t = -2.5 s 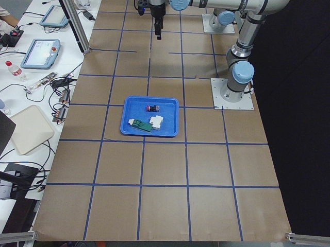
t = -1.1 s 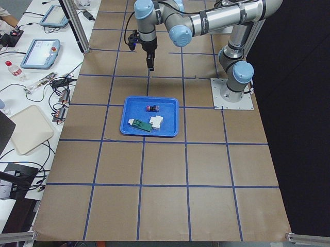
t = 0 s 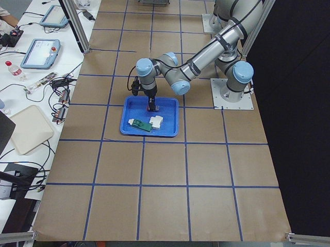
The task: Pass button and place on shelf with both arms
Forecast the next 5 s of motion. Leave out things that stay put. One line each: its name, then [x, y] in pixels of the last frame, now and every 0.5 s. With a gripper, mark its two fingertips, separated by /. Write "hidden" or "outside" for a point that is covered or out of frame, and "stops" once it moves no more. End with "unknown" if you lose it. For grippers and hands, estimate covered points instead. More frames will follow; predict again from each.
red and black push button: [153, 108] [153, 108] [153, 108] [153, 108] [152, 106] [149, 99] [147, 89] [145, 65] [150, 42] [155, 18] [156, 8]
robot's left gripper: [154, 108]/[155, 96] [157, 112]/[158, 101] [160, 114]/[161, 102] [160, 114]/[160, 103] [160, 112]/[160, 107] [156, 110]/[158, 106] [149, 97]/[154, 94] [143, 69]/[148, 69] [146, 40]/[151, 41] [153, 22]/[158, 23] [156, 12]/[161, 12]

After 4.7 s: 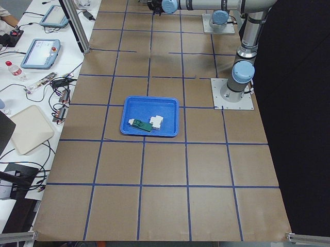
red and black push button: [156, 10] [156, 7] [156, 4] [156, 3] [156, 3] [156, 3] [156, 3] [156, 3] [156, 3] [156, 3] hidden
robot's left gripper: [154, 17]/[159, 18] [156, 11]/[161, 11] [155, 9]/[160, 9] [155, 8]/[160, 9] [155, 8]/[160, 9] [155, 8]/[160, 8] [155, 7]/[160, 8] [155, 7]/[160, 8] [155, 8]/[160, 8] [155, 8]/[160, 9] [152, 7]/[163, 8]
robot's right gripper: outside outside outside outside outside outside outside outside [155, 0]/[161, 1] stops

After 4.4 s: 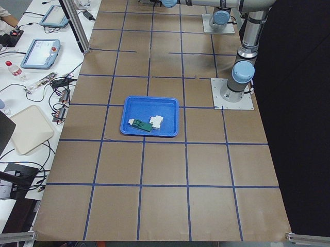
robot's left gripper: [155, 8]/[160, 9] [153, 8]/[162, 8] [151, 7]/[164, 7] [150, 19]/[163, 17] [145, 34]/[157, 29] [150, 41]/[158, 33] [160, 43]/[162, 34] [165, 43]/[165, 33] stops
robot's right gripper: [155, 0]/[161, 1] [155, 0]/[160, 1] outside outside outside outside outside outside outside outside outside

